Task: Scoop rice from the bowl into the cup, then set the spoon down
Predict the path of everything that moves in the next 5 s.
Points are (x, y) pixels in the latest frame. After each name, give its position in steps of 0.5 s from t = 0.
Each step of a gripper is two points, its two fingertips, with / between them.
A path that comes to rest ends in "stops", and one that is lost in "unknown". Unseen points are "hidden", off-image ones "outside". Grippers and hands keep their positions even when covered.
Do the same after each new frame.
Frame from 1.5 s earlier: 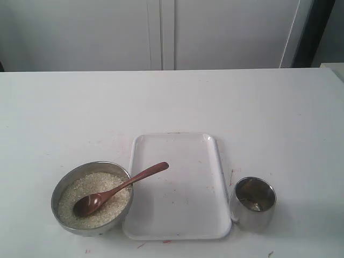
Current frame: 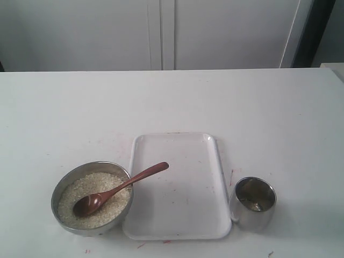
robot's right gripper: outside outside outside (220, 94)/(220, 94) (150, 139)/(150, 138) (142, 161)/(143, 161) (140, 166)/(142, 154) (152, 191)/(146, 160) (152, 185)/(144, 156) (160, 197)/(152, 171) (157, 211)/(153, 187)

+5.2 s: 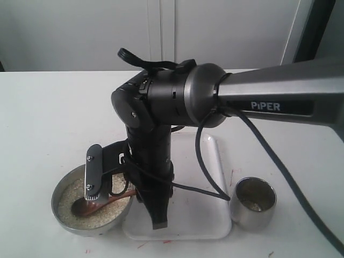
brown wooden spoon: (121, 197) hidden hidden hidden (129, 182) hidden (137, 202) (128, 191) (155, 183) (191, 176) (252, 181)
robot's right gripper: (155, 207)/(153, 191) (151, 198)/(151, 189) (155, 143)/(153, 132) (160, 166)/(158, 156) (162, 165)/(159, 156) (163, 194)/(161, 184) (167, 210)/(168, 199) (160, 205)/(163, 195) (170, 196)/(172, 185) (234, 200)/(236, 188) (339, 217)/(342, 205)

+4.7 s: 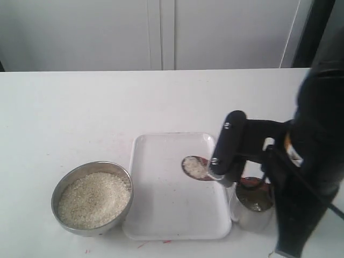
brown wooden spoon: (238, 179) (262, 183) (286, 187) (310, 190) (305, 187) (301, 185) (301, 183) (305, 182) (309, 178) (307, 180) (306, 181)
robot's right gripper: (283, 208)/(285, 196) outside outside outside outside outside outside outside outside outside outside

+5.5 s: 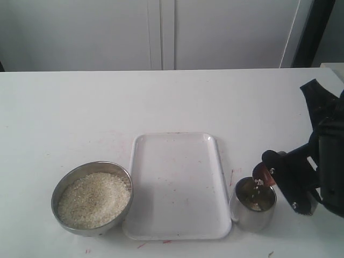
brown wooden spoon: (305, 182) (302, 182) (296, 176) (271, 149) (233, 125) (185, 142) (169, 170) (168, 181) (170, 182) (170, 182) (173, 184)
robot's right gripper: outside/(342, 129) outside/(341, 125) (343, 139)/(337, 129) (319, 180)/(328, 171) (240, 180)/(252, 177) (174, 160)/(184, 159) (167, 204)/(177, 204) (165, 213)/(174, 213) (168, 210)/(177, 210) (168, 210)/(178, 210) (165, 209)/(180, 209)

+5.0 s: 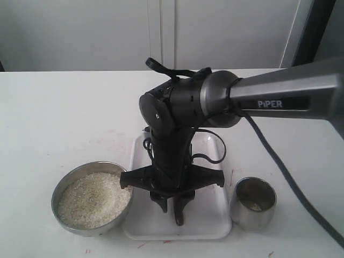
robot's right gripper: (165, 209)/(180, 209) (194, 181)/(194, 181) (235, 240)/(235, 240) (293, 257)/(293, 257) (250, 156)/(250, 156) (271, 97)/(271, 97) outside outside outside outside outside

